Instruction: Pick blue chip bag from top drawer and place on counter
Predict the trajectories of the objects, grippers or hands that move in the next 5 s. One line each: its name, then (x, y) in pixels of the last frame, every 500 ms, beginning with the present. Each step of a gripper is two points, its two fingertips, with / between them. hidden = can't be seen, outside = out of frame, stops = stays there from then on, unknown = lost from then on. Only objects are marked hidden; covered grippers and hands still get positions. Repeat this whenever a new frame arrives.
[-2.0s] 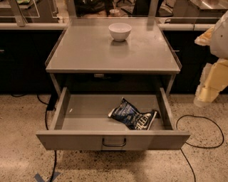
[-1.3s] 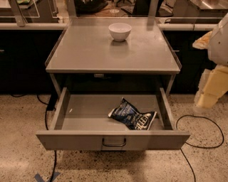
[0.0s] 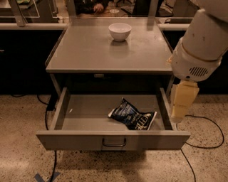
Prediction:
robot gripper: (176, 121)/(168, 62) (168, 126)/(161, 68) (161, 128)/(156, 71) (155, 128)/(151, 73) (149, 128)/(147, 75) (146, 123)/(146, 75) (150, 115)/(153, 74) (150, 115)/(152, 76) (150, 115)/(152, 77) (146, 120)/(147, 84) (143, 121)/(144, 86)

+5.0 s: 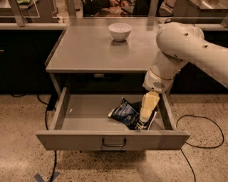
robot gripper: (143, 121)/(144, 86) (144, 125)/(145, 88) (143, 127)/(145, 89) (140, 127)/(143, 90) (138, 127)/(141, 90) (136, 124)/(141, 90) (135, 123)/(141, 91) (135, 125)/(142, 92) (136, 127)/(142, 95) (134, 130)/(142, 97) (131, 131)/(137, 99)

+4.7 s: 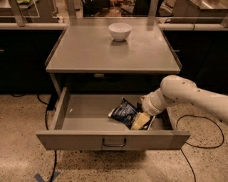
blue chip bag: (133, 116) (133, 116) (132, 116) (132, 116) (132, 116) (132, 116) (132, 116) (131, 115) (131, 112) (131, 110) (131, 108)
robot gripper: (134, 130)/(141, 98) (129, 131)/(135, 99) (128, 129)/(133, 101) (128, 125)/(132, 105) (128, 121)/(131, 108) (128, 118)/(130, 111) (128, 117)/(129, 111) (127, 116)/(129, 110) (127, 114)/(129, 107) (127, 111)/(129, 105) (127, 109)/(129, 103)

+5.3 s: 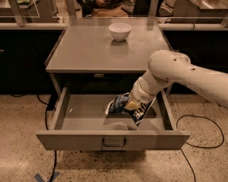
blue chip bag: (131, 107) (133, 105) (134, 102) (136, 98) (138, 94) (138, 90) (136, 85) (134, 80) (132, 75) (129, 71) (126, 68)
robot gripper: (126, 108)/(128, 102) (128, 106)/(130, 99) (130, 102)/(132, 96) (131, 99)/(133, 92) (133, 95)/(135, 89) (133, 91)/(134, 84) (131, 86)/(133, 79) (129, 81)/(130, 74) (127, 76)/(129, 69) (125, 73)/(127, 66) (122, 70)/(124, 63)

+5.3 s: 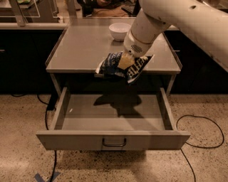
blue chip bag: (124, 66) (120, 63) (116, 61) (117, 56) (118, 54) (122, 56) (123, 57) (123, 58) (123, 58) (123, 58) (125, 57)
robot gripper: (121, 68)/(123, 61) (117, 65)/(119, 58) (113, 62)/(115, 56) (113, 58)/(115, 52) (114, 55)/(116, 49) (118, 57)/(120, 51) (119, 59)/(121, 53) (120, 59)/(121, 53) (119, 59)/(121, 53) (119, 60)/(121, 53) (117, 63)/(122, 47)

